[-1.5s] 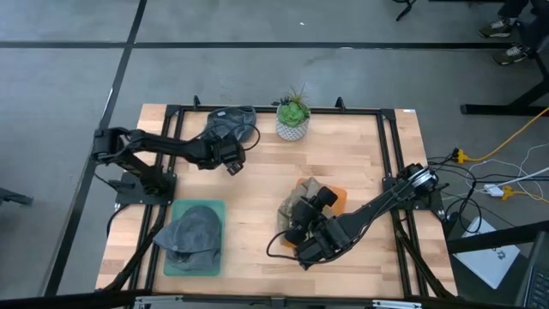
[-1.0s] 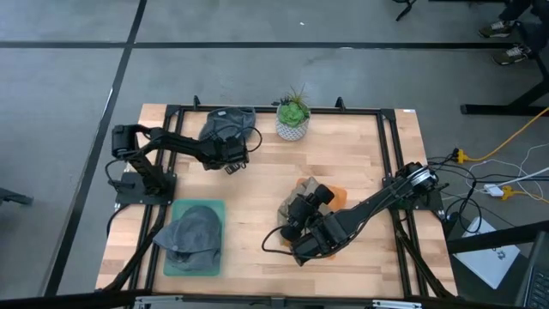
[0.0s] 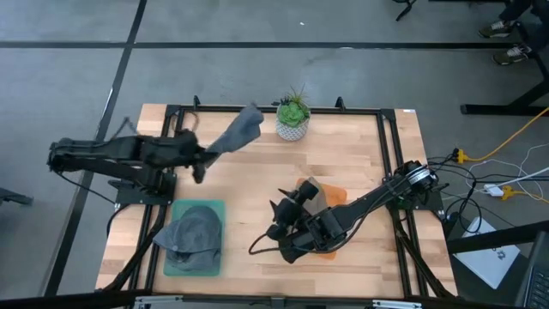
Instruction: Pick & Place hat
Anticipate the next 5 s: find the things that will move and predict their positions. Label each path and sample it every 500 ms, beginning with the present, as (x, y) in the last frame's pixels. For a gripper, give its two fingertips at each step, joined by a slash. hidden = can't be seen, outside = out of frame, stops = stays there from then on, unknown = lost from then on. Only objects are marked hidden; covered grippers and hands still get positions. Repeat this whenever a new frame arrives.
blue-gray baseball cap: (235, 133) (239, 143) (244, 153) (246, 171) (248, 196) (249, 220) (251, 229) (253, 229) (256, 228) (252, 230) (248, 232)
robot's left gripper: (218, 153)/(218, 153) (215, 168)/(215, 168) (221, 177)/(221, 177) (220, 183)/(220, 183) (216, 191)/(216, 192) (210, 198)/(206, 204) (214, 191)/(203, 207) (231, 208)/(219, 225) (251, 206)/(243, 224) (257, 210)/(249, 228) (250, 221)/(241, 235)
robot's right gripper: (272, 199)/(280, 189) (266, 179)/(276, 169) (262, 168)/(272, 158) (261, 166)/(272, 157) (254, 183)/(255, 181) (261, 209)/(261, 208) (259, 223)/(260, 222) (256, 225)/(256, 224) (254, 229)/(254, 227) (249, 226)/(249, 225) (249, 225)/(249, 223)

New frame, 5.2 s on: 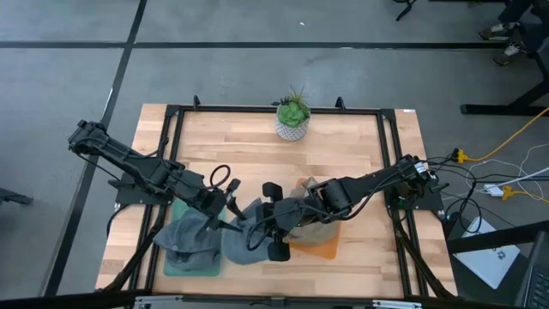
blue-gray baseball cap: (246, 233) (234, 226) (222, 220) (216, 234) (212, 233) (211, 230) (212, 229) (212, 227) (235, 216) (252, 182) (246, 184)
robot's left gripper: (248, 223)/(242, 232) (245, 226)/(245, 226) (225, 222)/(225, 222) (210, 237)/(210, 237) (212, 236)/(212, 236) (213, 234)/(213, 234) (214, 232)/(214, 232) (217, 222)/(217, 223) (224, 209)/(220, 218) (237, 180)/(237, 193) (242, 169)/(246, 183)
robot's right gripper: (249, 226)/(249, 225) (250, 227)/(250, 226) (250, 232)/(250, 222) (236, 236)/(234, 226) (223, 242)/(220, 232) (219, 233)/(218, 224) (221, 222)/(221, 222) (225, 211)/(225, 211) (237, 190)/(237, 190) (245, 171)/(245, 171) (244, 165)/(244, 164)

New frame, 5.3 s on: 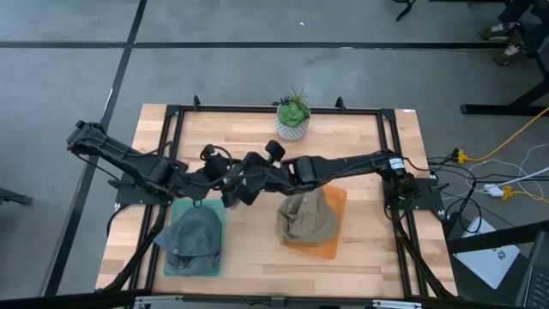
blue-gray baseball cap: (240, 182) (236, 180) (233, 187) (222, 199) (199, 217) (190, 223) (189, 225) (189, 224) (191, 223) (191, 236) (190, 246)
robot's left gripper: (241, 161)/(248, 175) (232, 160)/(238, 171) (234, 168)/(234, 168) (223, 187)/(223, 187) (203, 198)/(203, 198) (189, 199)/(189, 199) (188, 208)/(188, 209) (190, 207)/(190, 207) (191, 197)/(191, 198) (185, 220)/(185, 220) (185, 235)/(185, 237)
robot's right gripper: (244, 164)/(244, 164) (245, 168)/(245, 167) (243, 178)/(245, 175) (267, 199)/(270, 189) (276, 202)/(280, 192) stops

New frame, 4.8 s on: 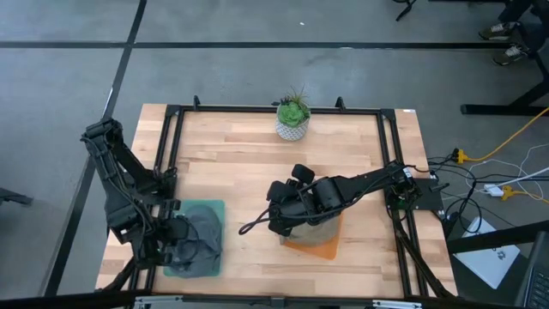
blue-gray baseball cap: (190, 245) (190, 246) (190, 246) (189, 247) (188, 248) (186, 249) (183, 252) (179, 256) stops
teal cutting board: (195, 238) (195, 238) (195, 238) (194, 238) (194, 238) (193, 239) (190, 241) (186, 246) stops
robot's left gripper: (185, 235)/(185, 237) (188, 232)/(187, 237) (183, 232)/(181, 244) (192, 215)/(192, 222) (189, 233)/(189, 233) (188, 244)/(188, 244) (184, 249)/(184, 249) (188, 254)/(188, 255) (205, 239)/(205, 240) (211, 251)/(211, 252) (206, 239)/(206, 239)
robot's right gripper: (276, 199)/(280, 190) (276, 199)/(280, 190) (276, 199)/(280, 190) (276, 199)/(280, 189) (276, 199)/(280, 189) (277, 199)/(281, 189) (275, 200)/(278, 190) (274, 199)/(277, 189) (283, 203)/(287, 193) (288, 220)/(292, 210) (267, 268)/(265, 257)

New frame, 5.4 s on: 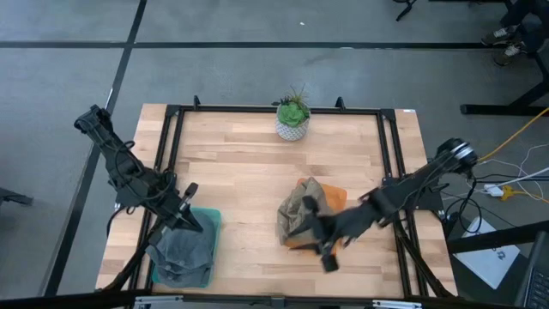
robot's left gripper: (203, 231)/(203, 232) (198, 215)/(198, 215) (190, 209)/(190, 209) (192, 210)/(192, 210) (212, 196)/(212, 196) stops
robot's right gripper: (288, 251)/(285, 240) (322, 231)/(317, 220) (323, 225)/(319, 214) (320, 216)/(315, 206) (320, 211)/(316, 201) (335, 195)/(330, 184) (338, 179)/(336, 168) (337, 179)/(335, 168) (336, 184)/(334, 174) stops

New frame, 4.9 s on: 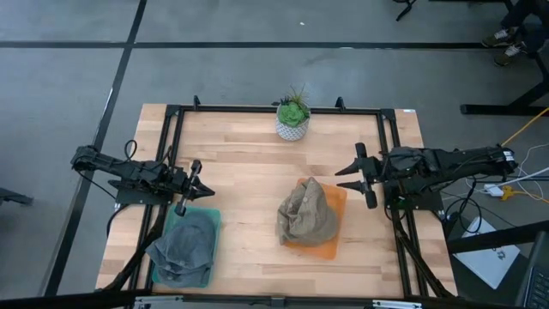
robot's right gripper: (336, 185)/(334, 176) (344, 165)/(345, 156) (348, 180)/(348, 170) (343, 177)/(343, 168) (339, 190)/(338, 181) (342, 187)/(341, 178) stops

